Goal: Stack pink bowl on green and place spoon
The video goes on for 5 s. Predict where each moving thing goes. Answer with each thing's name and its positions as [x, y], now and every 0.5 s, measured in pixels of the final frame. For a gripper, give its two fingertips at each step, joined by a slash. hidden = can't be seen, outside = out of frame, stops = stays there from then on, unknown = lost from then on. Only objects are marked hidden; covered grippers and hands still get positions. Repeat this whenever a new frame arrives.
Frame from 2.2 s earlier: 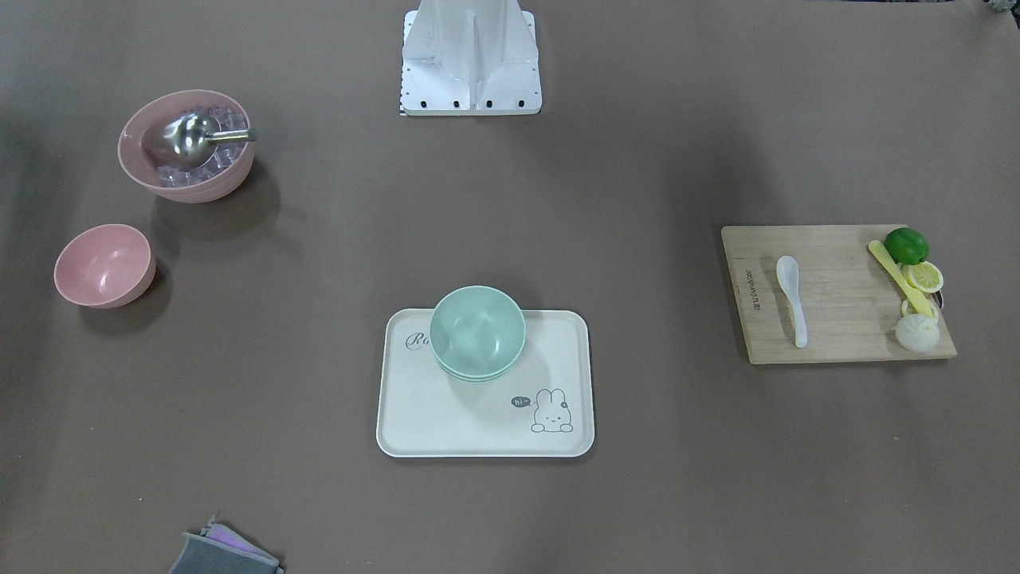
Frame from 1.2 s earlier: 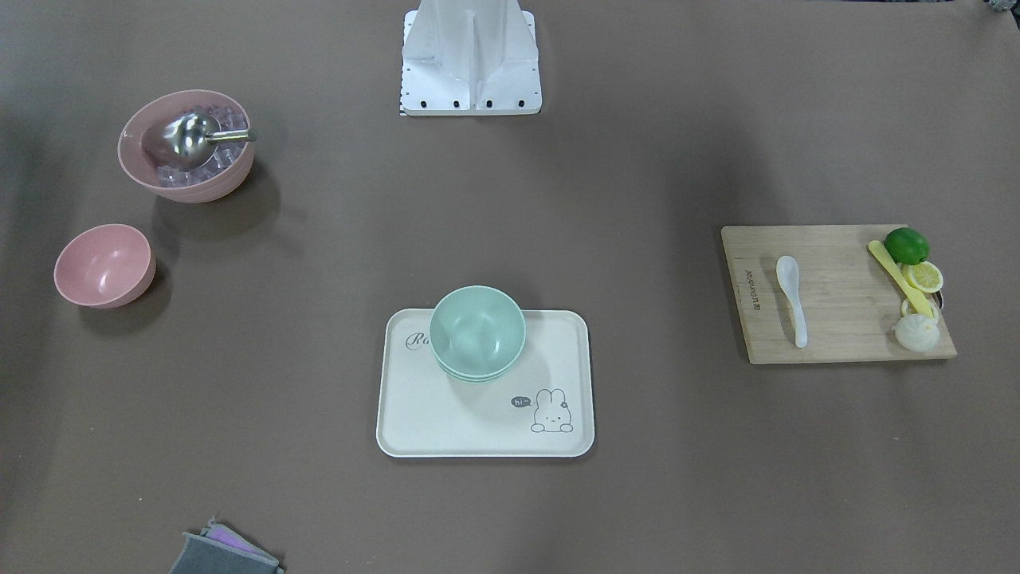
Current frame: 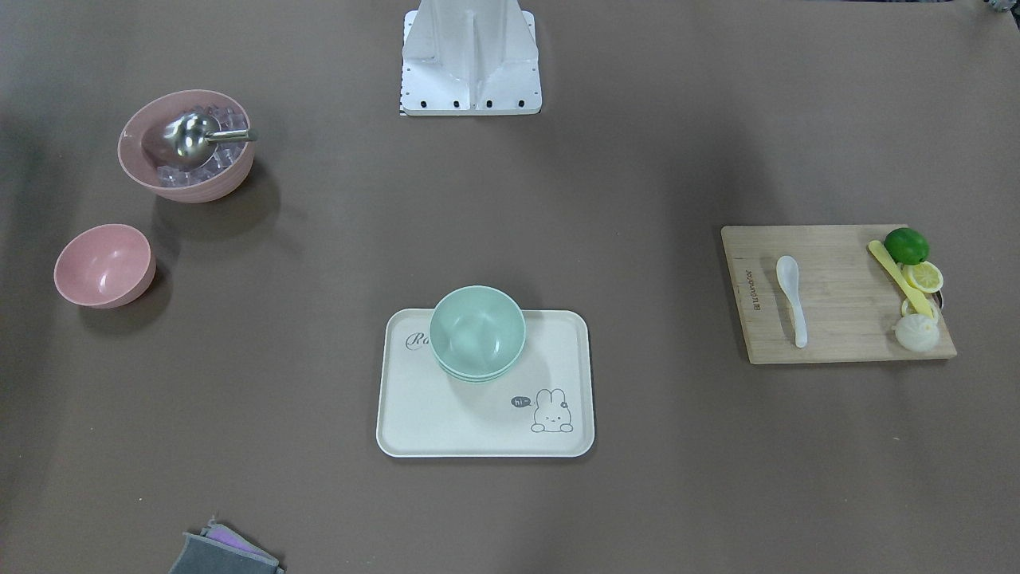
small pink bowl: [105, 266] [105, 266] [105, 266] [105, 266] [105, 266] [105, 266] [105, 266] [102, 274] [97, 285] [89, 305] [93, 308]
robot's left gripper: outside outside outside [995, 282]/[930, 268] [969, 293]/[904, 282] [968, 293]/[904, 283] [968, 297]/[904, 286] [967, 306]/[904, 293] [932, 305]/[871, 291] [853, 301]/[796, 292] [825, 301]/[774, 294]
robot's right gripper: outside outside outside outside [1, 260]/outside [55, 265]/[6, 273] [82, 262]/[41, 270] [74, 269]/[68, 270] [67, 282]/[65, 282] [53, 305]/[51, 306] [59, 307]/[58, 307]

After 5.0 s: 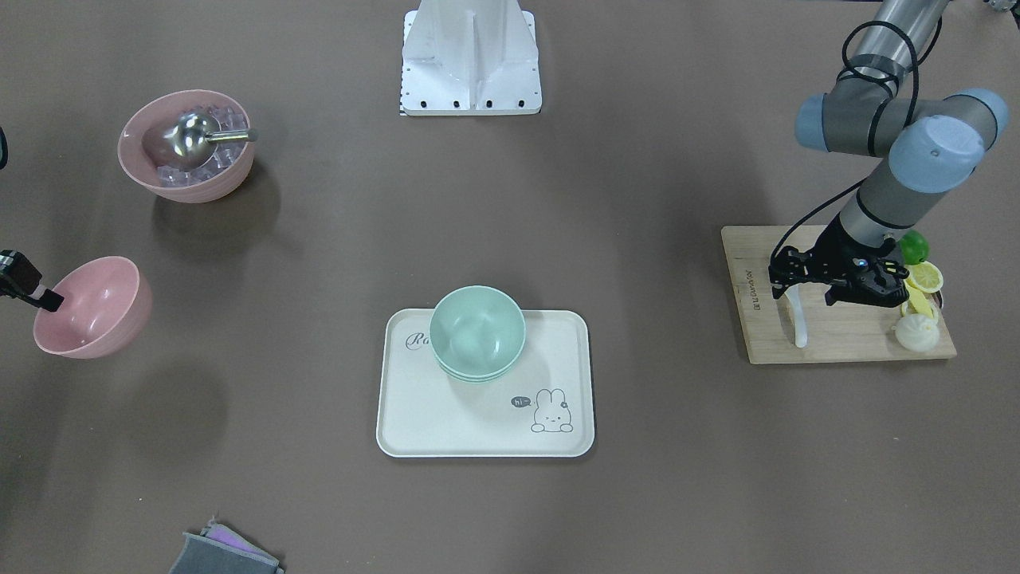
small pink bowl: [92, 308] [96, 306] [99, 305] [128, 305] [183, 305] [239, 304] [371, 300] [444, 292] [463, 301] [470, 314] [477, 327]
white spoon: [792, 297] [792, 297] [792, 297] [784, 293] [769, 287] [753, 281] [708, 281] [699, 285] stops
robot's left gripper: [825, 301]/[774, 294] [804, 305]/[778, 301] [800, 312]/[775, 308] [798, 314]/[777, 311] [788, 309]/[779, 307] [759, 300]/[749, 299] [712, 302]/[702, 301] [702, 305]/[693, 305] stops
robot's right gripper: [59, 307]/[57, 307] [65, 304]/[63, 304] [67, 304]/[65, 304] [68, 303]/[66, 304] [75, 298]/[74, 299] [199, 306]/[197, 306] [335, 302]/[332, 303] [407, 291]/[404, 291] [431, 299]/[429, 299] [430, 305]/[427, 305] [437, 309]/[426, 309]

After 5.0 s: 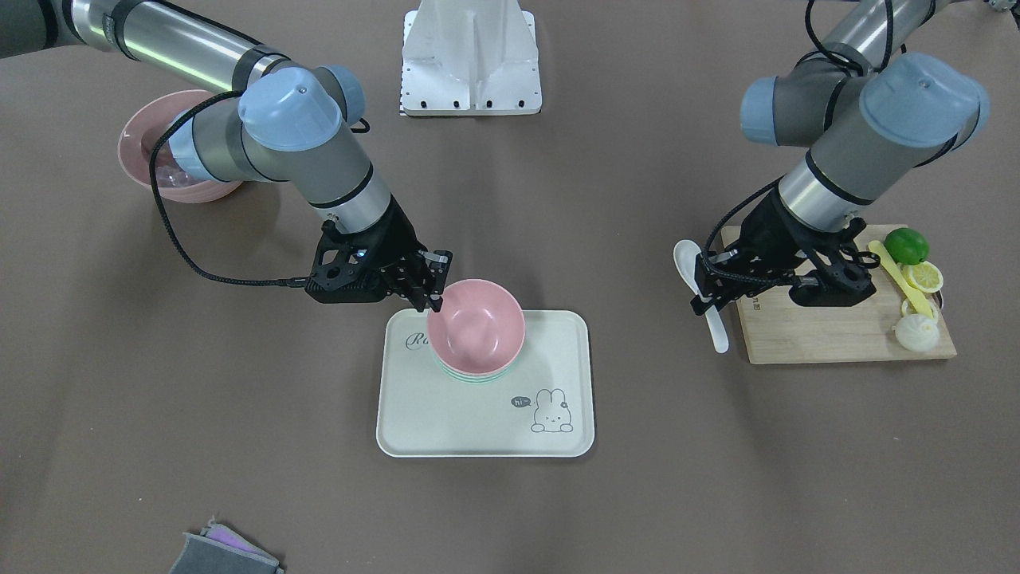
white spoon: [700, 290] [674, 293] [572, 304] [503, 323] [488, 341] stops
robot's left gripper: [705, 311]/[695, 312] [685, 315]/[676, 315] [570, 319]/[560, 319] [499, 348]/[488, 349] [493, 355]/[482, 355] [543, 331]/[490, 327] [697, 329]/[632, 319] [938, 331]/[864, 312] outside outside outside
robot's right gripper: [436, 308]/[427, 308] [455, 306]/[402, 307] [398, 317]/[337, 323] [322, 332]/[259, 345] [296, 337]/[232, 353] [279, 344]/[214, 360] [167, 363]/[97, 381] outside outside outside outside

